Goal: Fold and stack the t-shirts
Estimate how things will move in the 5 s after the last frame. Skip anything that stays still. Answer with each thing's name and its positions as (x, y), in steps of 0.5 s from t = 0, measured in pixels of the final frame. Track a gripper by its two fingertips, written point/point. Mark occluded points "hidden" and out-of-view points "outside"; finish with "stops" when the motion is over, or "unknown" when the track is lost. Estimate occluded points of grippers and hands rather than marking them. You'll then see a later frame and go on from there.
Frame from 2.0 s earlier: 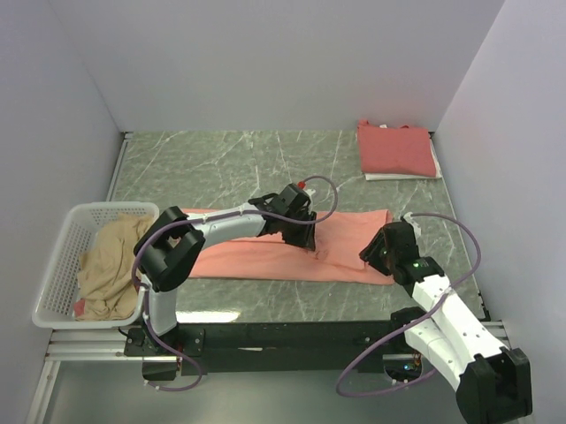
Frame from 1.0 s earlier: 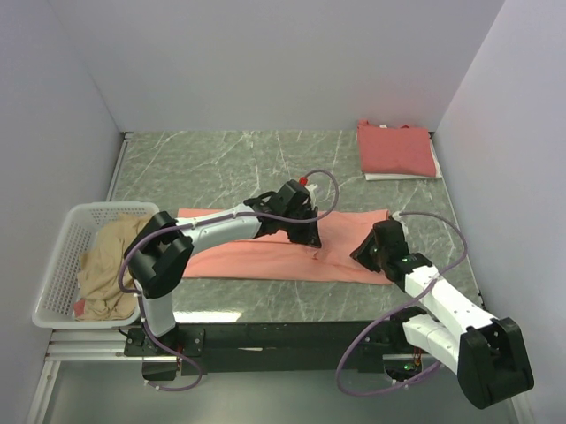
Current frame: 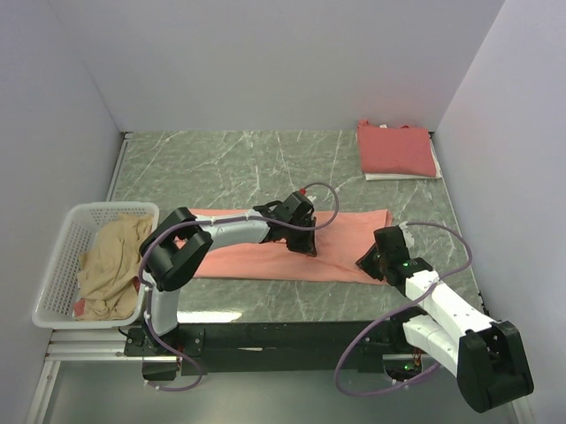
salmon pink t-shirt: (284, 246) (284, 246) (284, 246) (284, 246) (285, 246) (275, 266) (273, 268) (277, 253) (279, 249) stops
robot's left gripper: (315, 254)/(315, 254) (313, 255)/(313, 255) (287, 233)/(292, 233) (244, 250)/(245, 250) (246, 256)/(247, 255) (270, 289)/(271, 289) (294, 287)/(295, 287) (290, 233)/(297, 231) (264, 167)/(282, 164) (268, 174)/(282, 175) (275, 170)/(285, 171)
robot's right gripper: (358, 262)/(361, 265) (359, 263)/(362, 265) (356, 238)/(369, 247) (341, 240)/(355, 249) (326, 231)/(340, 238) (296, 211)/(310, 214) (280, 191)/(294, 190) (299, 165)/(317, 168) (322, 177)/(338, 183) (329, 190)/(341, 196) (331, 187)/(340, 190)

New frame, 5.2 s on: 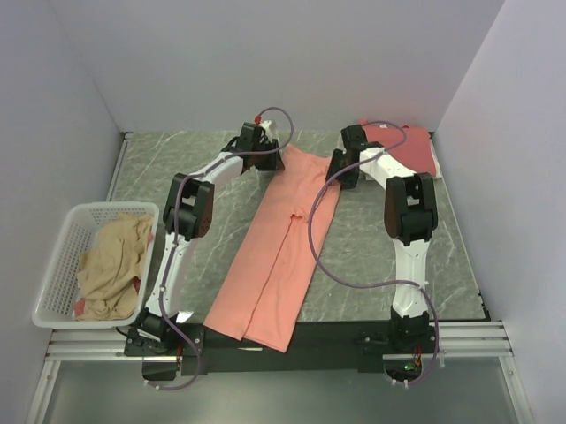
salmon pink t-shirt: (278, 248) (279, 244) (261, 226) (260, 225) (259, 223) (259, 223) (259, 223) (259, 223) (261, 223) (264, 232) (264, 229)
robot's left gripper: (278, 169)/(285, 169) (277, 164)/(277, 164) (229, 151)/(229, 151) (213, 143)/(228, 133) (196, 189)/(212, 175) (210, 269)/(227, 258) (215, 309)/(231, 299) (217, 313)/(226, 307) (237, 311)/(237, 311) (244, 323)/(244, 323) (244, 307)/(244, 307)
robot's right gripper: (327, 183)/(340, 188) (323, 164)/(343, 170) (329, 171)/(351, 178) (325, 195)/(345, 201) (327, 222)/(344, 227) (301, 275)/(313, 277) (295, 301)/(304, 302) (293, 303)/(299, 304) (300, 304)/(300, 304) (312, 311)/(312, 311) (304, 294)/(304, 294)

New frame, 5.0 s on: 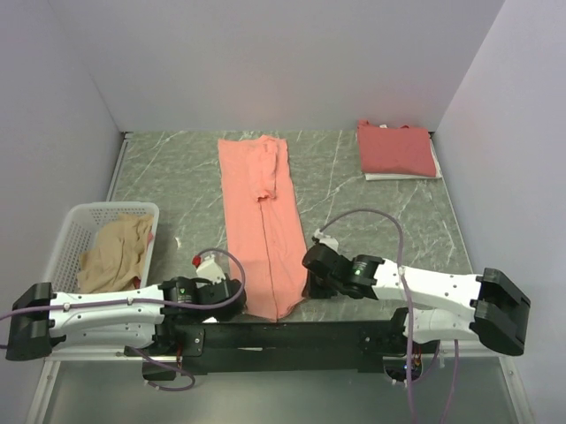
salmon pink t-shirt: (264, 229) (262, 211) (261, 202) (261, 199) stops
robot's left gripper: (244, 307)/(244, 307) (239, 259)/(239, 259) (233, 223)/(233, 223) (236, 215)/(236, 215) (233, 209)/(233, 209) (227, 206)/(234, 200) (239, 200)/(239, 200) (263, 194)/(263, 194) (264, 198)/(264, 198) (264, 196)/(264, 195) (249, 184)/(252, 182)
robot's right gripper: (304, 294)/(304, 294) (287, 255)/(287, 255) (289, 215)/(289, 215) (291, 207)/(291, 207) (291, 198)/(291, 198) (289, 193)/(296, 196) (286, 187)/(291, 188) (283, 196)/(286, 197) (291, 192)/(293, 193) (297, 189)/(300, 190) (295, 213)/(298, 213)

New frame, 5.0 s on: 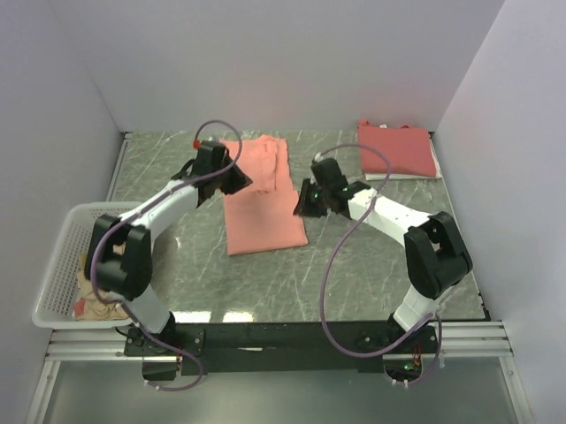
salmon pink t-shirt: (261, 196) (261, 196) (261, 196) (261, 196) (261, 196) (260, 197) (264, 210) (272, 227) (272, 220) (270, 206) (270, 196)
robot's left gripper: (249, 184)/(252, 182) (230, 245)/(231, 244) (219, 252)/(226, 246) (224, 257)/(229, 251) (228, 254)/(232, 249) (231, 252)/(231, 252) (235, 269)/(235, 269) (242, 293)/(242, 293) (241, 258)/(241, 258) (238, 206)/(238, 206) (235, 172)/(235, 172)
robot's right gripper: (295, 213)/(298, 213) (300, 245)/(303, 245) (302, 245)/(313, 247) (301, 244)/(310, 248) (300, 241)/(306, 244) (301, 242)/(301, 243) (309, 259)/(309, 259) (316, 281)/(316, 281) (311, 252)/(311, 252) (305, 204)/(305, 204) (297, 168)/(297, 168)

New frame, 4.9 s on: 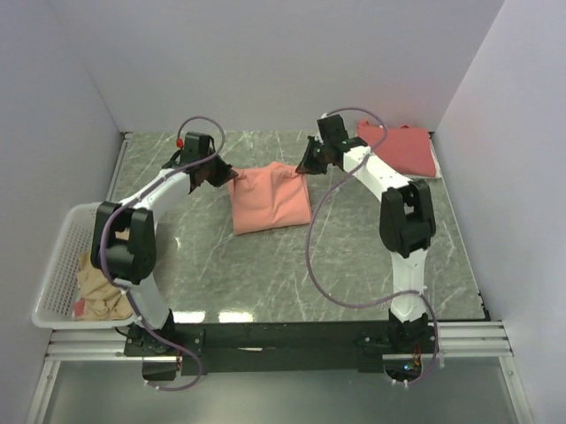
salmon pink t-shirt: (270, 198) (268, 187) (258, 185) (254, 185) (253, 187) (256, 203) (267, 239) (272, 255) stops
robot's left gripper: (237, 174)/(237, 174) (231, 170)/(231, 170) (215, 167)/(215, 167) (217, 170)/(217, 170) (217, 176)/(217, 176) (218, 190)/(218, 190) (231, 220)/(232, 219) (211, 214)/(218, 206) (219, 231)/(226, 225) (227, 236)/(232, 231) (232, 232)/(232, 232)
robot's right gripper: (298, 171)/(298, 171) (288, 154)/(295, 157) (293, 156)/(305, 160) (263, 176)/(274, 176) (266, 190)/(280, 189) (273, 212)/(287, 209) (287, 260)/(301, 257) (298, 226)/(314, 228) (296, 227)/(307, 227) stops

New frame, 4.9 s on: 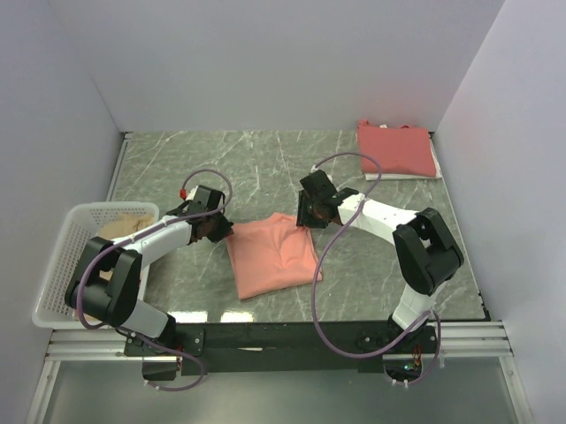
salmon pink t-shirt: (272, 255) (272, 255) (266, 254) (260, 253) (260, 253) (260, 253) (256, 248) stops
robot's left gripper: (232, 232)/(232, 232) (231, 229)/(231, 229) (225, 228)/(225, 228) (210, 236)/(211, 236) (221, 208)/(223, 206) (262, 228)/(262, 228) (254, 225)/(254, 225) (254, 224)/(254, 224) (254, 224)/(254, 224) (257, 209)/(257, 208) (269, 240)/(270, 240)
robot's right gripper: (298, 224)/(308, 225) (298, 220)/(299, 220) (295, 215)/(295, 215) (293, 205)/(301, 207) (284, 226)/(289, 227) (291, 249)/(294, 249) (289, 252)/(292, 253) (283, 244)/(286, 244) (260, 270)/(263, 270) (265, 255)/(269, 256) (294, 210)/(306, 212)

